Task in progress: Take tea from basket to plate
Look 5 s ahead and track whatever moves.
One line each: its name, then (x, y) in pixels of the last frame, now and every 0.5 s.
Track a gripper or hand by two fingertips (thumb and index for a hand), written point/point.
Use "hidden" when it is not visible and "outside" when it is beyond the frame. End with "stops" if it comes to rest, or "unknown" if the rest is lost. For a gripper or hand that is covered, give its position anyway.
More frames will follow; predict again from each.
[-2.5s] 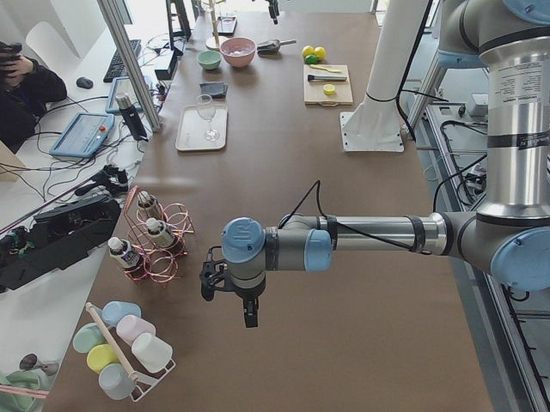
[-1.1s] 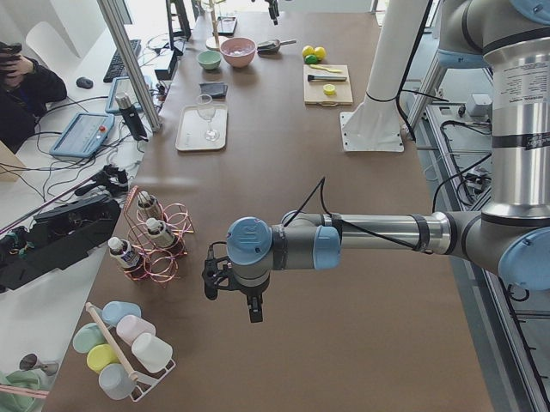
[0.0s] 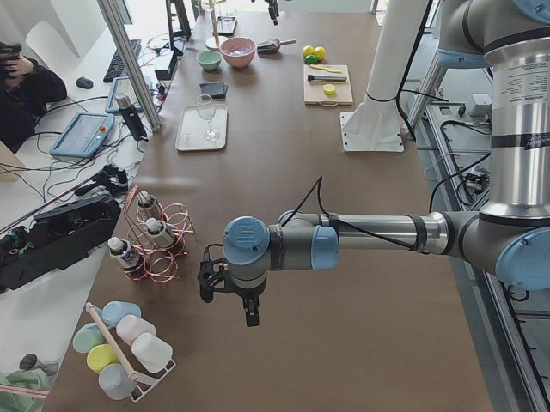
person's hand: (7, 76)/(3, 63) (8, 73)/(4, 61) (10, 62)/(6, 51) (12, 51)/(9, 40) (12, 47)/(8, 37) (11, 49)/(6, 39) (9, 51)/(3, 42) (11, 50)/(6, 41) (14, 48)/(12, 38) stops
robot's left gripper: (252, 318)/(249, 284) (243, 319)/(242, 285) (242, 320)/(241, 287) (240, 321)/(240, 287) (215, 304)/(224, 274) (169, 250)/(193, 229) (150, 216)/(181, 207) (134, 206)/(168, 203) (120, 203)/(154, 202) (124, 197)/(157, 199) (112, 195)/(145, 198)

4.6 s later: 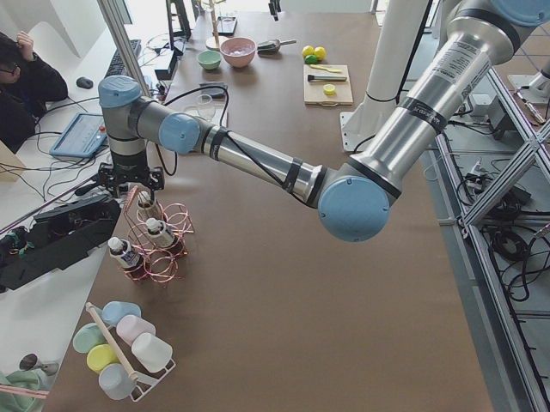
copper wire basket: (157, 240) (157, 240) (157, 240) (157, 240) (157, 241) (157, 241) (162, 240) (177, 229) (195, 203) (213, 177) (228, 158)
tea bottle with white cap: (152, 211) (152, 211) (152, 211) (152, 211) (152, 211) (151, 211) (153, 212) (161, 202) (176, 178) (191, 154) (209, 135)
tea bottle with white cap: (163, 236) (163, 236) (163, 236) (163, 236) (163, 236) (163, 236) (169, 234) (185, 221) (203, 196) (221, 171) (237, 153)
tea bottle with white cap: (127, 257) (127, 257) (127, 257) (127, 258) (127, 258) (127, 258) (135, 258) (154, 248) (173, 223) (192, 197) (211, 175)
person's hand: (19, 45)/(19, 33) (16, 45)/(12, 34) (12, 44)/(6, 35) (10, 44)/(2, 36) (11, 43)/(4, 34) (12, 43)/(6, 33) (12, 43)/(8, 33) (14, 43)/(9, 33) stops
robot's left gripper: (120, 197)/(153, 199) (112, 196)/(144, 199) (114, 201)/(144, 204) (117, 203)/(144, 206) (116, 203)/(135, 205) (118, 203)/(132, 205) (126, 203)/(134, 203) (140, 186)/(149, 186) (155, 157)/(163, 157) (178, 125)/(187, 124) (210, 107)/(217, 106)

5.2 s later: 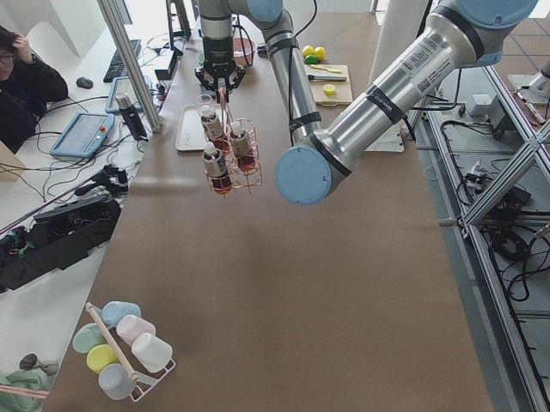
copper wire basket: (233, 152) (253, 135) (273, 118) (285, 108) (283, 109) (280, 110) stops
tea bottle with white cap: (214, 130) (236, 118) (258, 106) (272, 97) (270, 95) (268, 93) (267, 93) (265, 94) (268, 94) (271, 94) (273, 94)
tea bottle with white cap: (242, 147) (263, 131) (285, 116) (298, 106) (295, 106) (292, 106) (290, 109) (288, 111) (290, 111) stops
tea bottle with white cap: (217, 168) (240, 152) (264, 135) (278, 124) (276, 123) stops
person's hand: (15, 46)/(13, 35) (13, 46)/(8, 36) (11, 46)/(4, 36) (10, 46)/(2, 37) (12, 46)/(5, 37) (14, 46)/(8, 38) (15, 47)/(10, 38) (16, 47)/(12, 38) (18, 45)/(13, 35) (21, 42)/(15, 32) (19, 47)/(14, 40)
robot's left gripper: (220, 103)/(227, 103) (250, 95)/(256, 94) (276, 84)/(282, 83) (283, 69)/(288, 68) (288, 68)/(293, 67) (286, 68)/(292, 67) (282, 74)/(288, 73) (287, 75)/(293, 74) (292, 77)/(297, 76) stops

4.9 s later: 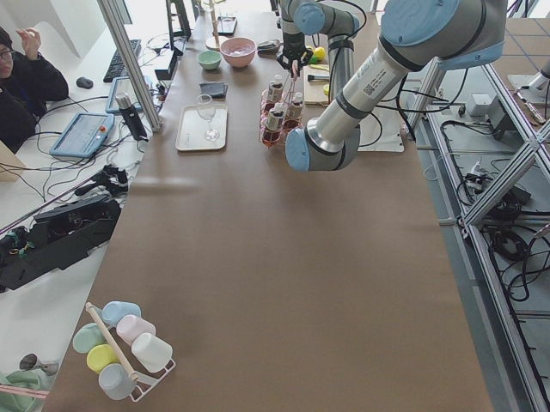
person's hand: (22, 39)/(16, 30) (7, 72)/(4, 74) outside outside outside outside outside outside outside outside outside
robot's right gripper: (278, 13)/(281, 4) (277, 12)/(281, 4) (272, 14)/(275, 5) (260, 22)/(267, 14) (258, 31)/(267, 23) (260, 43)/(269, 35) (261, 60)/(272, 52) (259, 68)/(272, 60) (271, 80)/(282, 71) (273, 82)/(282, 74) (277, 82)/(281, 78)

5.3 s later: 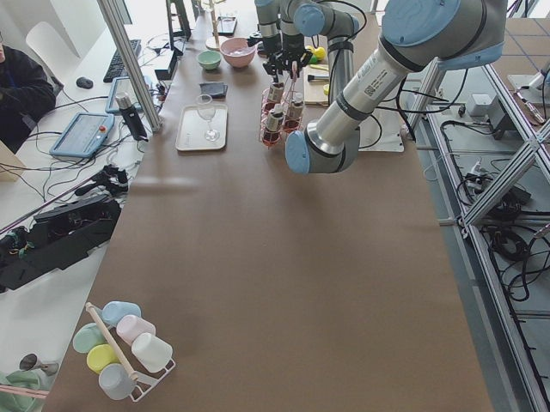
copper wire basket: (281, 114) (281, 114) (281, 114) (279, 114) (277, 115) (274, 115) (263, 136) (250, 163) (238, 191) (220, 215) (199, 235)
tea bottle with white cap: (274, 95) (257, 83) (241, 70) (229, 71) (219, 74) (208, 77) (207, 88) hidden hidden hidden hidden
tea bottle with white cap: (294, 112) (294, 112) (294, 112) (293, 111) (292, 110) (290, 108) (282, 130) (268, 157) (255, 184) (236, 207) (214, 227)
tea bottle with white cap: (273, 124) (273, 124) (272, 124) (272, 124) (271, 125) (270, 126) (258, 150) (243, 179) (227, 209) (207, 234) (183, 256)
robot's left gripper: (292, 79)/(297, 78) (292, 79)/(297, 78) (291, 79)/(296, 78) (284, 75)/(290, 75) (278, 70)/(284, 68) (273, 71)/(280, 70) (265, 89)/(272, 88) (251, 117)/(259, 115) (234, 146)/(241, 144) (209, 175)/(217, 173) (183, 197)/(191, 196)
robot's right gripper: (277, 82)/(281, 78) (262, 63)/(267, 61) (235, 46)/(241, 44) (218, 45)/(224, 43) (207, 53)/(212, 51) (203, 61)/(208, 58) (202, 71)/(207, 68) (202, 78)/(207, 75) (205, 83)/(209, 79) (198, 76)/(210, 69) (219, 60)/(230, 53)

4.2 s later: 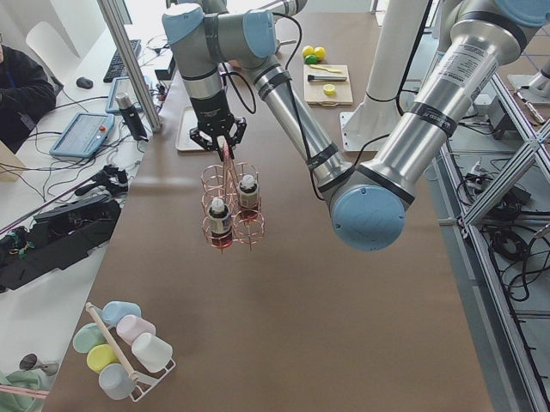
copper wire basket: (232, 203) (210, 224) (192, 235) (180, 233) (171, 233) (167, 234) (164, 235) stops
tea bottle with white cap: (248, 197) (226, 217) (207, 228) (193, 227) (182, 227) (177, 228) (175, 230) (175, 230) (176, 229) (173, 230) (170, 230)
tea bottle with white cap: (220, 222) (196, 244) (175, 255) (160, 252) (149, 252) (145, 253) (142, 254) (142, 254) (143, 253) (140, 253) (137, 252)
robot's left gripper: (223, 161)/(231, 159) (197, 185)/(205, 183) (171, 199)/(179, 198) (145, 199)/(153, 199) (132, 198)/(140, 198) (130, 202)/(138, 202) (131, 202)/(139, 202) (130, 201)/(138, 201) (132, 201)/(140, 201) (135, 200)/(143, 199) (133, 194)/(140, 195)
robot's right gripper: (203, 82)/(210, 77) (204, 70)/(216, 63) (237, 52)/(246, 45) (267, 37)/(274, 30) (283, 20)/(287, 13) (291, 6)/outside outside outside stops

